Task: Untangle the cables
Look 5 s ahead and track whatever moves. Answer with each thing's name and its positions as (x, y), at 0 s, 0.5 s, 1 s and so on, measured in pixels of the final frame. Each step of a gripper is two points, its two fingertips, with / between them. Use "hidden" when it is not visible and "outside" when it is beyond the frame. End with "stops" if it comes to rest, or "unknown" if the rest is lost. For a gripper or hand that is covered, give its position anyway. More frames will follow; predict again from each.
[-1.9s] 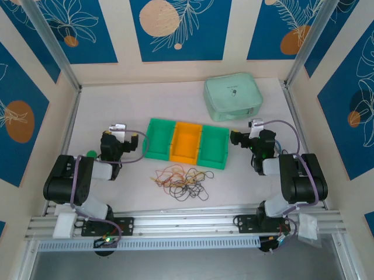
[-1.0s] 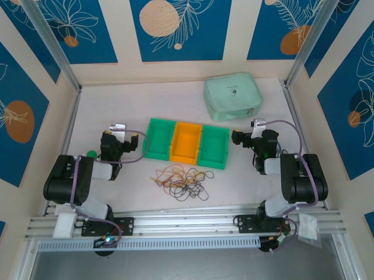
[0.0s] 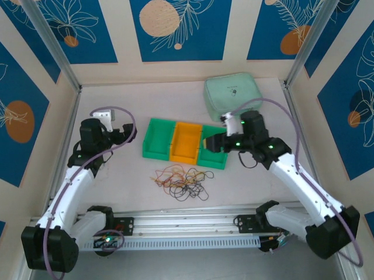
orange cable: (170, 174) (170, 174) (170, 174) (170, 175) (170, 175) (165, 170) (166, 165) (168, 163) (167, 164) (166, 164) (170, 157)
orange cable: (174, 182) (174, 182) (174, 182) (174, 182) (174, 182) (170, 178) (170, 174) (170, 173) (169, 175) (168, 176) (171, 172)
robot's left gripper: (112, 127)/(132, 125) (117, 130)/(135, 126) (117, 134)/(135, 130) (118, 135)/(136, 131) (119, 135)/(135, 131) (120, 135)/(136, 132) (124, 136)/(137, 134) (136, 145)/(145, 146) (153, 159)/(162, 162) (157, 162)/(166, 165) (154, 169)/(163, 171)
robot's right gripper: (205, 141)/(214, 139) (171, 173)/(179, 164) (164, 174)/(170, 165) (162, 175)/(166, 168) (164, 171)/(164, 171) (158, 160)/(158, 159) (158, 145)/(158, 145) (166, 145)/(166, 145) (166, 149)/(166, 149) (163, 147)/(163, 147) (168, 134)/(169, 134)

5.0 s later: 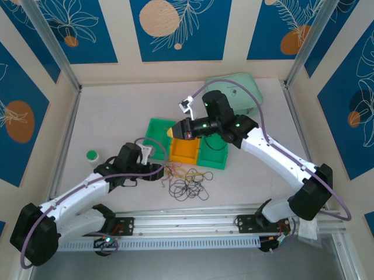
orange cable: (170, 157) (174, 155) (174, 156) (173, 157) (178, 152) (194, 136) (216, 126) (203, 128) (207, 124) (195, 119) (187, 121)
orange cable: (171, 172) (172, 169) (173, 169) (173, 170) (172, 174) (171, 180) (169, 184) stops
robot's left gripper: (154, 169)/(163, 171) (157, 166)/(166, 169) (160, 163)/(169, 166) (165, 158)/(174, 160) (164, 169)/(173, 171) (162, 171)/(171, 174) (160, 174)/(170, 176) (161, 164)/(172, 167) (154, 147)/(167, 151) (147, 143)/(161, 144) (147, 143)/(160, 143)
robot's right gripper: (169, 134)/(169, 134) (173, 133)/(173, 133) (173, 132)/(173, 133) (169, 135)/(169, 135) (176, 126)/(176, 126) (199, 117)/(200, 117) (220, 104)/(220, 104) (219, 104)/(219, 104) (204, 103)/(204, 103) (196, 100)/(196, 100) (192, 101)/(193, 101)

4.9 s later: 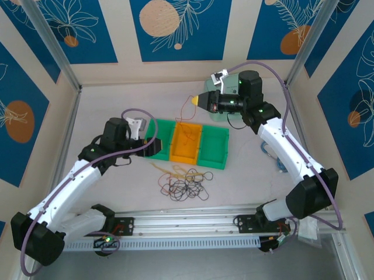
orange cable: (187, 118) (188, 135) (186, 144) stops
robot's left gripper: (147, 143)/(160, 144) (147, 142)/(159, 142) (147, 150)/(157, 151) (148, 166)/(157, 166) (150, 170)/(158, 170) (151, 170)/(159, 170) (152, 170)/(159, 170) (156, 172)/(157, 172) (158, 176)/(163, 177) (158, 179)/(164, 180) (164, 177)/(164, 177)
robot's right gripper: (193, 101)/(193, 101) (191, 118)/(191, 118) (190, 131)/(190, 131) (189, 135)/(189, 135) (186, 124)/(186, 124) (186, 126)/(186, 126) (186, 137)/(191, 136) (198, 128)/(205, 127) (199, 135)/(205, 134) stops

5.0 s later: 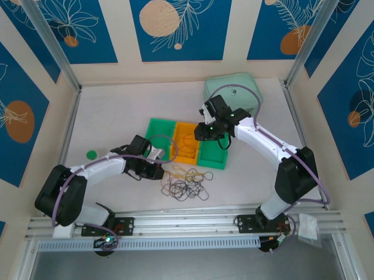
orange cable: (170, 183) (170, 175) (171, 168) (170, 162) (170, 154) (168, 148) (165, 142) (160, 140) (156, 137) (159, 137) (168, 139)
robot's left gripper: (164, 177)/(164, 177) (167, 161)/(167, 161) (165, 158)/(165, 158) (164, 149)/(164, 149) (164, 145)/(165, 145) (164, 138)/(164, 138) (160, 130)/(160, 130) (152, 126)/(152, 126) (143, 124)/(143, 124) (152, 127)/(152, 127) (168, 129)/(168, 129)
robot's right gripper: (198, 137)/(203, 137) (179, 163)/(182, 162) (173, 171)/(177, 171) (176, 175)/(179, 175) (178, 178)/(182, 179) (179, 178)/(182, 179) (176, 177)/(179, 177) (176, 177)/(179, 177) (175, 176)/(178, 177) (179, 168)/(183, 168) (205, 144)/(209, 145)

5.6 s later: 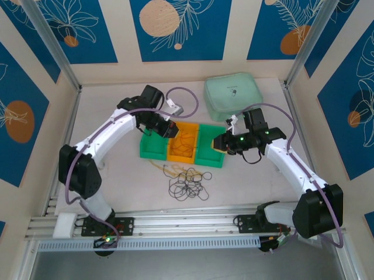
yellow cable: (179, 171) (179, 171) (179, 171) (179, 171) (179, 171) (178, 171) (178, 171) (181, 173) (184, 173) (186, 174) (187, 174)
black cable: (191, 189) (191, 189) (191, 189) (191, 189) (190, 188) (189, 175) (189, 169) (189, 163) (189, 159) (191, 159) (199, 159)
robot's left gripper: (178, 135)/(178, 135) (178, 135)/(181, 137) (175, 128)/(181, 130) (167, 141)/(172, 143) (164, 142)/(170, 144) (163, 142)/(168, 143) (164, 146)/(168, 148) (174, 158)/(178, 162) (176, 167)/(181, 171) (181, 169)/(186, 173) (184, 171)/(186, 172)
robot's right gripper: (212, 147)/(216, 148) (209, 156)/(213, 157) (206, 179)/(212, 178) (204, 191)/(211, 189) (204, 188)/(205, 187) (194, 162)/(194, 162) (190, 152)/(190, 152) (189, 144)/(189, 144) (195, 142)/(195, 141) (194, 141)/(195, 141) (199, 140)/(199, 140)

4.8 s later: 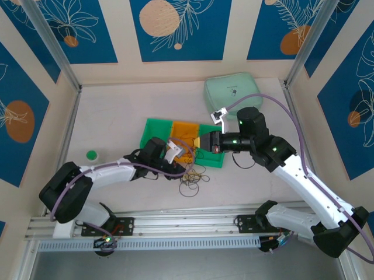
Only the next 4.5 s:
black cable: (192, 160) (209, 157) (225, 154) (242, 155) (231, 158) (215, 163) (207, 169) (211, 175) (217, 180) (224, 185)
robot's left gripper: (184, 171)/(186, 172) (180, 172)/(182, 173) (175, 176)/(177, 178) (173, 177)/(175, 179) (173, 173)/(179, 177) (180, 164)/(186, 171) (191, 159)/(195, 167) (199, 160)/(201, 166) (188, 165)/(193, 171) (178, 166)/(185, 171)
robot's right gripper: (196, 142)/(196, 142) (219, 133)/(219, 133) (252, 131)/(252, 131) (284, 135)/(284, 135) (260, 136)/(261, 136) (225, 149)/(225, 149) (216, 151)/(217, 150) (216, 148)/(216, 147) (235, 155)/(236, 155) (235, 160)/(243, 161)

